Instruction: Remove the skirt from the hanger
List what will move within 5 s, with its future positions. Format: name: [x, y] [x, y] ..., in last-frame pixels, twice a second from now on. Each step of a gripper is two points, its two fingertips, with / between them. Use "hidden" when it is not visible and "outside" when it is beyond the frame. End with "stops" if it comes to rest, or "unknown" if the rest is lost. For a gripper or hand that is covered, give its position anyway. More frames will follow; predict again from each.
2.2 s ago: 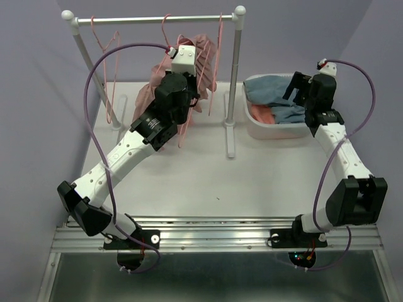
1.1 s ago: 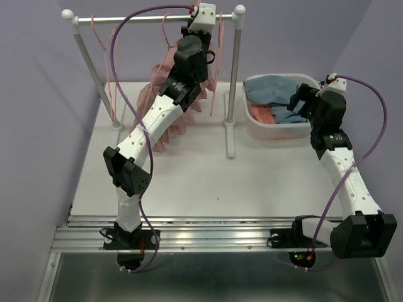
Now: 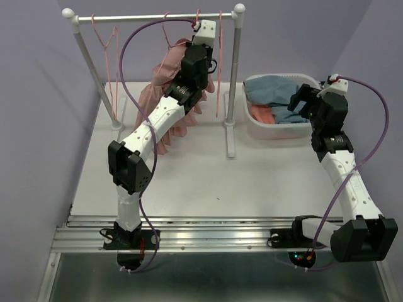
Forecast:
dusty pink ruffled skirt: [174, 97] [174, 96] [174, 98] [175, 96] [176, 94] [177, 94] [176, 92] [172, 81] [171, 101] [174, 125] [176, 146]
pink wire hanger: [167, 65] [168, 65] [169, 66] [171, 65] [172, 64] [172, 64] [168, 62] [155, 56] [155, 79] [158, 108] [161, 132]
robot's left gripper: [199, 45]/[199, 45] [195, 45]/[203, 46] [189, 44]/[214, 47] [172, 45]/[202, 49] [147, 48]/[175, 50] [159, 54]/[174, 56] [168, 54]/[168, 54] [156, 46]/[156, 46] [159, 87]/[159, 87] [162, 117]/[162, 117] [161, 119]/[161, 119]
robot's right gripper: [294, 96]/[317, 102] [294, 96]/[316, 103] [293, 96]/[316, 102] [292, 96]/[314, 101] [290, 96]/[313, 101] [291, 96]/[314, 100] [291, 96]/[314, 101] [291, 96]/[314, 101] [284, 101]/[306, 102] [218, 162]/[232, 149] [181, 192]/[195, 173]

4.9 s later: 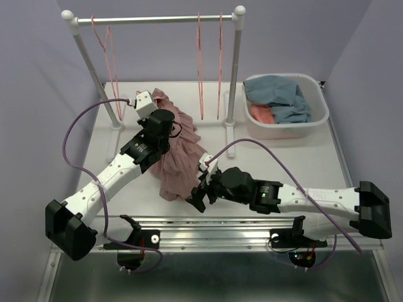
dusty pink ruffled skirt: [176, 146] [175, 143] [174, 151] [172, 161] [174, 165] [173, 165] [173, 163] [180, 158] [188, 150] [212, 150] [263, 132]
pink wire hanger: [161, 132] [158, 132] [161, 133] [166, 133] [156, 129] [154, 125] [148, 120] [152, 126] [160, 138] [160, 150] [158, 151]
robot's left gripper: [161, 119]/[161, 119] [158, 117]/[158, 117] [158, 118]/[158, 118] [164, 124]/[164, 124] [149, 119]/[149, 119] [148, 116]/[148, 116] [138, 111]/[138, 111] [148, 115]/[148, 115] [168, 127]/[168, 127] [157, 138]/[157, 138] [156, 138]/[156, 138]
robot's right gripper: [185, 197]/[198, 177] [171, 178]/[187, 163] [181, 167]/[181, 166] [189, 173]/[189, 173] [191, 184]/[191, 183] [195, 180]/[195, 180] [209, 195]/[209, 195] [209, 184]/[209, 184] [215, 157]/[215, 157] [238, 130]/[238, 130] [298, 65]/[298, 65]

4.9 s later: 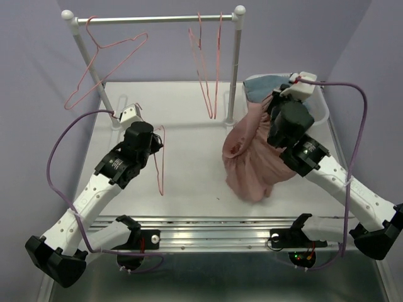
dusty pink ruffled skirt: [256, 154] [282, 72] [277, 81] [277, 90] [276, 100] [277, 103] [281, 103] [285, 103] stops
pink wire hanger: [157, 151] [159, 152] [161, 150] [162, 150] [162, 150] [162, 148] [162, 145] [162, 142] [163, 137] [166, 131] [167, 120]
pink wire hanger: [103, 63] [108, 64] [107, 64] [110, 66] [113, 68] [113, 67] [114, 64] [116, 62] [115, 64] [113, 66] [112, 68]
white plastic laundry basket: [285, 106] [285, 106] [285, 106] [285, 106] [285, 106] [287, 105] [291, 105] [294, 105] stops
robot's left gripper: [155, 138]/[155, 138] [157, 138]/[157, 138] [159, 138]/[159, 138] [160, 139]/[160, 139] [160, 139]/[160, 139] [160, 138]/[160, 138] [161, 135]/[161, 135] [161, 130]/[161, 130] [166, 131]/[166, 131] [176, 143]/[176, 143] [166, 104]/[166, 104]
robot's right gripper: [281, 88]/[281, 88] outside [322, 8]/[322, 8] [333, 24]/[333, 24] [292, 74]/[292, 74] [274, 103]/[274, 103] [283, 103]/[286, 104] [274, 88]/[294, 92] [289, 66]/[312, 71] [290, 74]/[313, 78] [288, 77]/[311, 79]

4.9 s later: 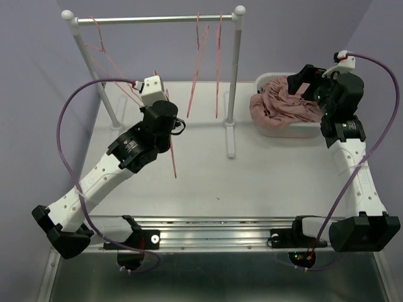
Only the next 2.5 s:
pink wire hanger: [167, 125] [165, 88] [164, 61] [163, 58] [165, 64] [164, 63]
robot's left gripper: [167, 109]/[167, 109] [165, 73]/[165, 73] [161, 40]/[161, 40] [163, 44]/[163, 44] [150, 56]/[173, 54] [136, 91]/[160, 86]
robot's right gripper: [288, 76]/[311, 79] [290, 76]/[313, 77] [289, 79]/[312, 80] [290, 80]/[313, 80] [290, 81]/[313, 82] [297, 97]/[318, 107]

